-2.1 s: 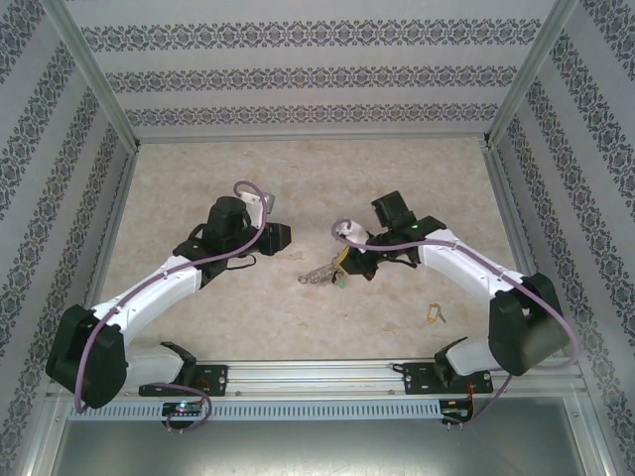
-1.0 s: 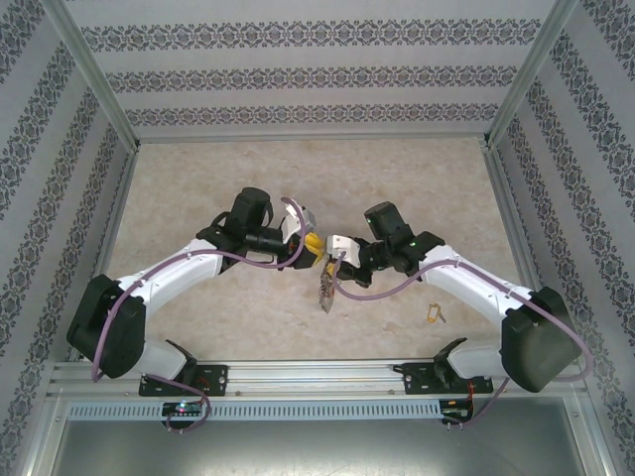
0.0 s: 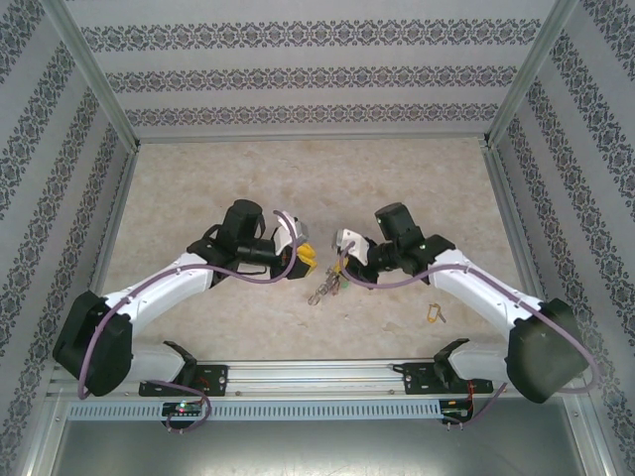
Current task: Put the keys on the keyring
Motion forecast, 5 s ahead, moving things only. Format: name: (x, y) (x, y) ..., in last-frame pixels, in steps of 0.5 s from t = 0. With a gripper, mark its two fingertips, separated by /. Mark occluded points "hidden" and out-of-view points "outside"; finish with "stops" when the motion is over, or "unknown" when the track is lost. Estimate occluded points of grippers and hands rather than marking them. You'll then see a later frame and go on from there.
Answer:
large metal keyring: (326, 284) (329, 270) (319, 281) (321, 281) (322, 281) stops
robot's left gripper: (315, 256)/(317, 266) (309, 247)/(313, 257) (317, 260)/(319, 269) (323, 266)/(323, 273) (327, 266)/(327, 271) (331, 269)/(331, 274) (332, 270)/(332, 273) (333, 270)/(333, 270) (333, 268)/(333, 268) (334, 263)/(334, 263) (333, 262)/(333, 265)

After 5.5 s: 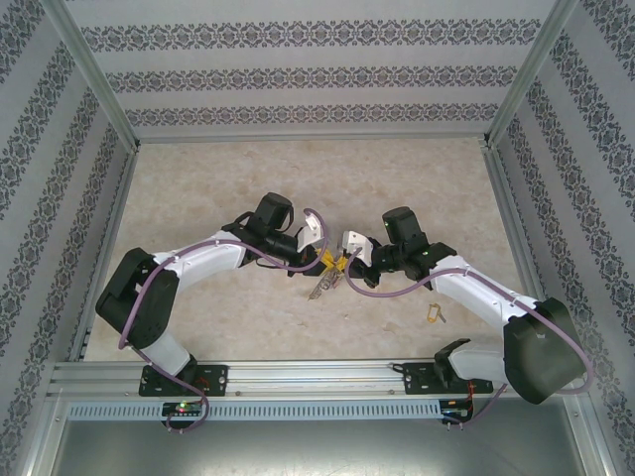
key with yellow tag: (436, 313) (436, 313) (436, 313) (436, 313) (436, 313) (430, 309) (420, 301) (409, 291) (409, 291) (407, 294) (401, 295)
robot's left gripper: (333, 263)/(333, 268) (334, 264)/(334, 268) (334, 266)/(334, 266) (331, 260)/(331, 260) (329, 258)/(329, 258) (326, 259)/(326, 259) stops
robot's right gripper: (338, 266)/(338, 266) (337, 267)/(337, 266) (337, 268)/(337, 263) (373, 233)/(383, 229) (431, 272)/(444, 282) (427, 291)/(439, 303) (417, 290)/(427, 303) (401, 260)/(412, 270) (396, 268)/(415, 277) (392, 277)/(410, 289) (382, 280)/(399, 292)

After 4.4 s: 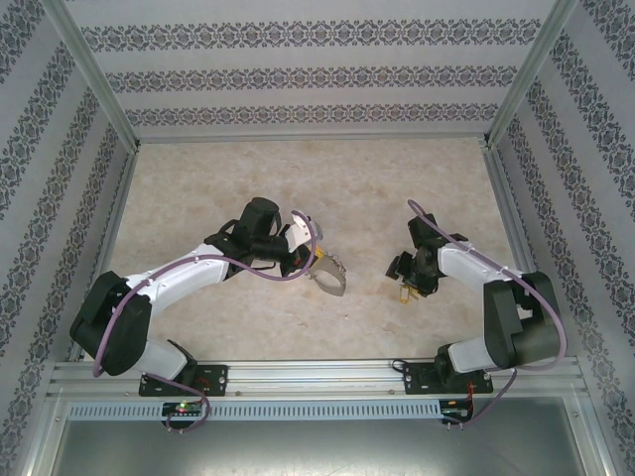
key with yellow tag: (408, 294) (402, 296) stops
robot's right gripper: (393, 277)/(411, 288) (387, 280)/(403, 293) (380, 271)/(398, 275) (381, 281)/(395, 280) (383, 282)/(395, 281) (383, 283)/(393, 282) (393, 284)/(400, 284) (389, 263)/(411, 267) (389, 276)/(405, 278) (388, 281)/(397, 281) (393, 283)/(398, 283)

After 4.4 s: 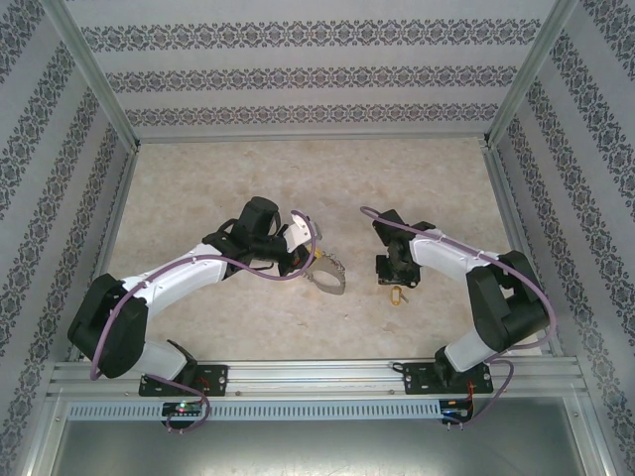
key with yellow tag: (398, 296) (398, 296) (398, 296) (398, 296) (398, 296) (395, 287) (389, 273) (381, 260) (370, 254) (360, 257) (344, 257)
robot's right gripper: (387, 281)/(396, 281) (392, 283)/(398, 283) (394, 283)/(397, 283) (395, 284)/(399, 284) (395, 284)/(399, 285) (395, 284)/(398, 284) (392, 273)/(393, 273) (383, 250)/(384, 250) (369, 248)/(369, 248) (362, 254)/(363, 253) (342, 255)/(342, 254)

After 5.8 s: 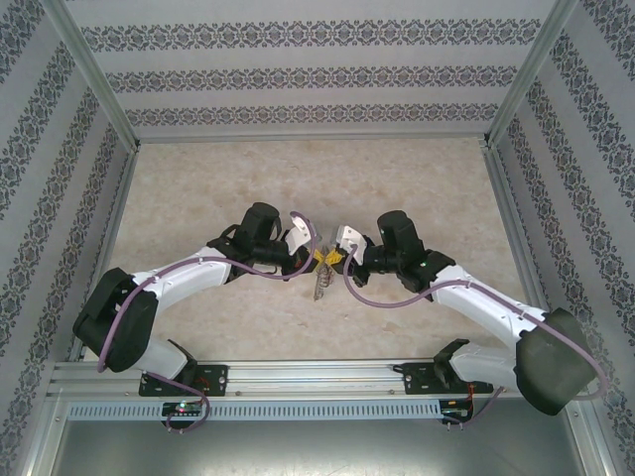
robot's right gripper: (327, 260)/(328, 260) (329, 258)/(329, 258) (327, 258)/(328, 257) (327, 252)/(327, 252) stops

